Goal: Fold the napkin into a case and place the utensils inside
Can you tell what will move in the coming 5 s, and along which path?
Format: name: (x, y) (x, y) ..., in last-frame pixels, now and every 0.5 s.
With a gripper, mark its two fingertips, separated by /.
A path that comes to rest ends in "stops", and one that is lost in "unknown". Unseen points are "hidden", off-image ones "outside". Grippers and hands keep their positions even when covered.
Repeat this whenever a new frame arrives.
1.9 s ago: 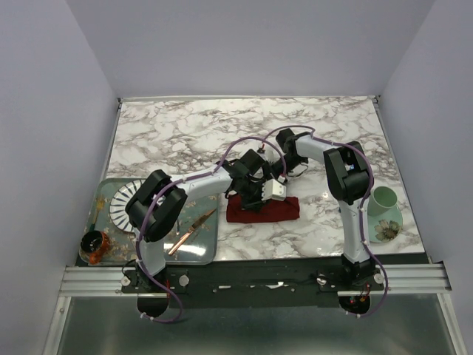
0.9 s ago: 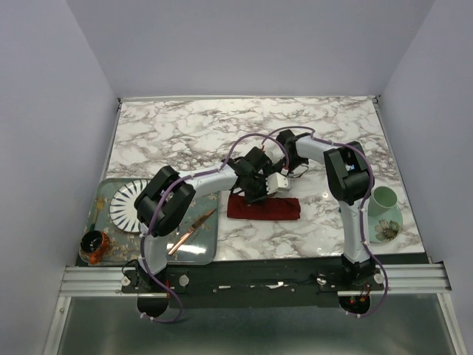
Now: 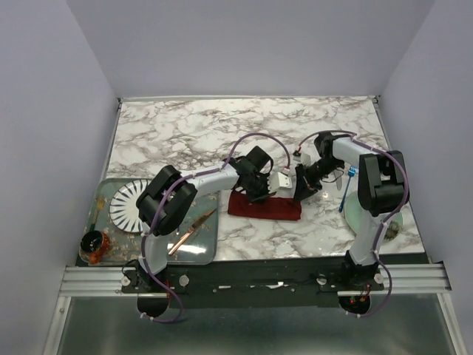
dark red napkin: (264, 206) (263, 206) (264, 206) (264, 206) (264, 206) (264, 207) (264, 207) (266, 198) (278, 172) (276, 170) (270, 183)
robot's left gripper: (264, 203)/(264, 203) (264, 202)/(264, 202) (264, 202)/(264, 202) (264, 201)/(264, 201) (264, 201)/(264, 201) (264, 201)/(264, 201) (265, 201)/(265, 201) (252, 169)/(258, 183) (231, 151)/(244, 167) (217, 156)/(232, 170) (212, 159)/(228, 171)
robot's right gripper: (294, 201)/(294, 201) (290, 208)/(292, 208) (283, 188)/(290, 185) (273, 195)/(279, 192) (272, 199)/(276, 198) (272, 205)/(277, 206) (275, 207)/(275, 207) (277, 199)/(277, 199) (289, 170)/(289, 170) (285, 170)/(285, 170) (276, 195)/(278, 188)

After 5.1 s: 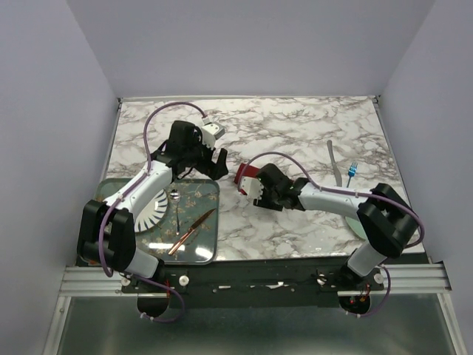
robot's left gripper: (212, 159)/(228, 171) (226, 150)/(243, 159) (245, 176)/(247, 177) (239, 173)/(247, 177) (233, 169)/(240, 174) (240, 176)/(246, 182) (246, 173)/(253, 180) (230, 144)/(245, 160) (223, 140)/(239, 156) (223, 146)/(239, 161) (220, 146)/(236, 160)
robot's right gripper: (274, 201)/(277, 188) (289, 176)/(295, 168) (297, 202)/(299, 197) (287, 213)/(290, 206) (288, 187)/(297, 180) (288, 211)/(292, 208) (279, 219)/(286, 215) (309, 153)/(321, 147) (332, 150)/(343, 148) (332, 157)/(339, 156) (331, 159)/(337, 158)

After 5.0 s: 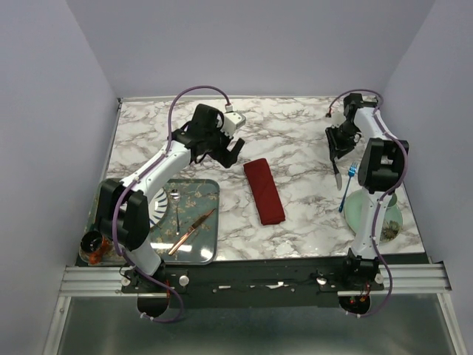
silver knife: (335, 166) (336, 166) (329, 173) (322, 178) (317, 179) (312, 183) (313, 192) (318, 197) (311, 189) stops
robot's left gripper: (220, 146)/(236, 160) (218, 145)/(235, 158) (215, 142)/(232, 155) (213, 139)/(231, 151) (217, 140)/(232, 156) (281, 163)/(278, 182) (310, 183)/(301, 195) (316, 191)/(308, 199) (311, 193)/(301, 203) (315, 188)/(306, 198) (314, 189)/(314, 189)
robot's right gripper: (331, 159)/(337, 158) (331, 161)/(336, 160) (322, 167)/(325, 166) (316, 171)/(316, 171) (311, 173)/(311, 173) (306, 178)/(306, 178) (305, 184)/(305, 184) (313, 191)/(313, 191) (307, 182)/(307, 182) (303, 183)/(303, 183) (300, 173)/(305, 173)

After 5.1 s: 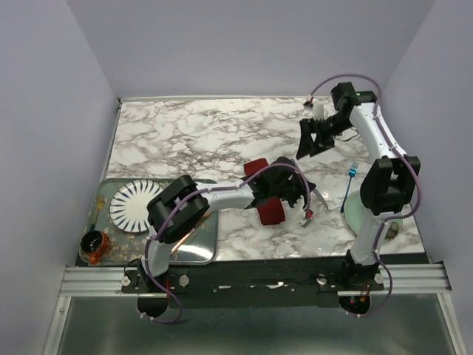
silver knife: (311, 187) (295, 109) (286, 104) (276, 98) (273, 110) (268, 117) (267, 121) (258, 132) (250, 144) (249, 153) (251, 161)
robot's left gripper: (315, 187)/(315, 187) (304, 106)/(304, 106) (289, 94)/(289, 94) (283, 94)/(283, 94) (250, 98)/(262, 100) (259, 117)/(271, 118) (261, 120)/(270, 120) (267, 122)/(267, 122) (250, 137)/(250, 137) (248, 155)/(248, 155) (250, 162)/(250, 162)
robot's right gripper: (298, 157)/(310, 155) (316, 122)/(329, 117) (288, 131)/(295, 118) (274, 127)/(274, 127) (273, 136)/(273, 136) (270, 142)/(270, 142) (268, 145)/(268, 145) (266, 148)/(267, 147) (279, 176)/(286, 173) (282, 204)/(287, 203) (274, 213)/(279, 214)

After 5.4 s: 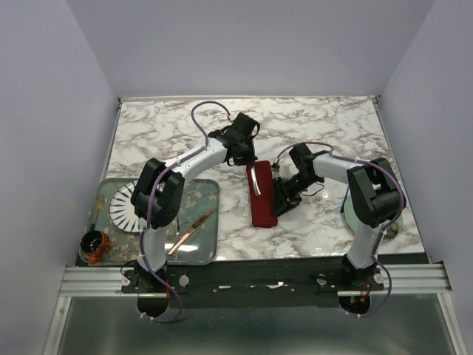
silver knife: (252, 167) (251, 166) (251, 165) (254, 169) (253, 174) (252, 176) (251, 177) (251, 178) (251, 179) (251, 180) (251, 185)
robot's left gripper: (253, 163)/(253, 163) (252, 167)/(252, 167) (252, 162)/(252, 162) (257, 170)/(257, 170) (255, 179)/(255, 179) (253, 183)/(253, 183) (253, 184)/(253, 184) (253, 185)/(253, 185) (252, 187)/(252, 187) (253, 189)/(253, 189) (253, 194)/(253, 194)
robot's right gripper: (272, 214)/(276, 215) (272, 216)/(277, 216) (272, 216)/(277, 216) (272, 216)/(276, 216) (272, 216)/(276, 216) (266, 204)/(273, 205) (263, 187)/(270, 189) (263, 184)/(263, 184) stops

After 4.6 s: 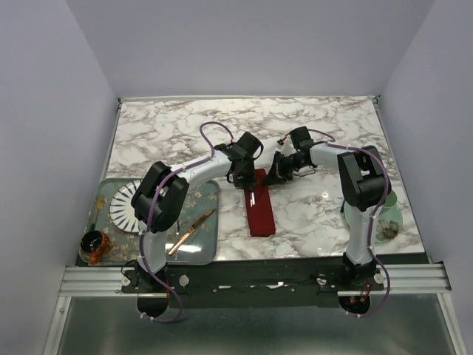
silver knife: (251, 180) (251, 186) (251, 191) (251, 195) stops
blue fork: (349, 185) (349, 185) (349, 185) (349, 185) (349, 185) (349, 185) (349, 185) (349, 185) (349, 185) (348, 185) (330, 166)
robot's left gripper: (253, 190)/(253, 190) (253, 194)/(253, 194) (253, 198)/(253, 198) (253, 200)/(253, 200) (251, 198)/(256, 197) (246, 175)/(256, 174) (230, 141)/(242, 141) (228, 143)/(240, 143) (228, 145)/(240, 145) (228, 146)/(239, 146) (220, 142)/(231, 142)
robot's right gripper: (264, 184)/(264, 184) (264, 183)/(264, 183) (265, 183)/(265, 183) (266, 183)/(266, 183) (266, 183)/(266, 183) (264, 177)/(271, 180) (307, 156)/(327, 156) (341, 175)/(354, 179) (346, 177)/(355, 180) (349, 180)/(349, 180) (319, 146)/(319, 146)

